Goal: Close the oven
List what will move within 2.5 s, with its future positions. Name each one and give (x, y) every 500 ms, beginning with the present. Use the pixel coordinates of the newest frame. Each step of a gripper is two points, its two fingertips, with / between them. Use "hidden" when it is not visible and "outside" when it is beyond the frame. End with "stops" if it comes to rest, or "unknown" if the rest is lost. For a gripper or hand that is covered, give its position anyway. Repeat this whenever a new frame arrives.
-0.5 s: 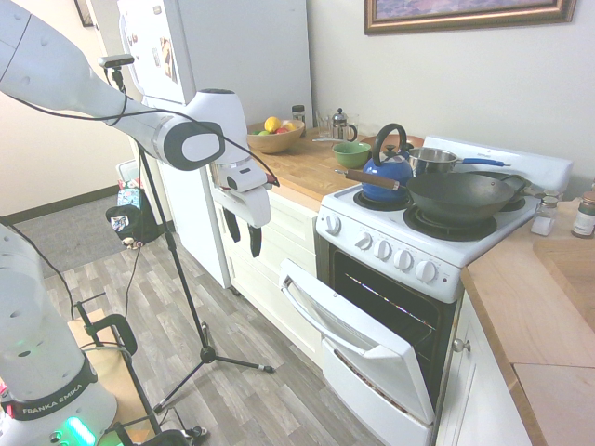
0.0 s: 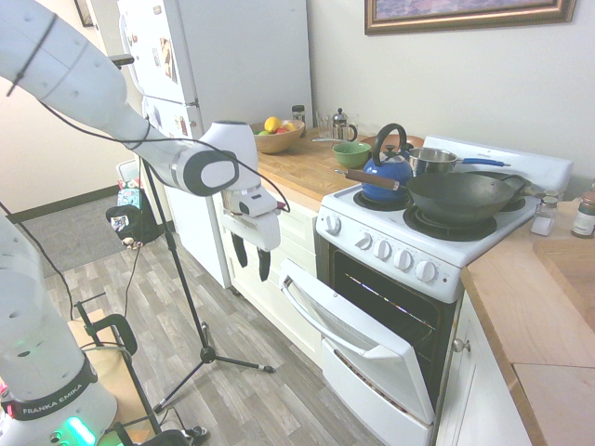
gripper: (265, 278)/(247, 265) (278, 308)/(261, 294) (303, 304)/(285, 291) (320, 316)/(302, 301) (328, 318)/(310, 304) (338, 305)/(319, 293)

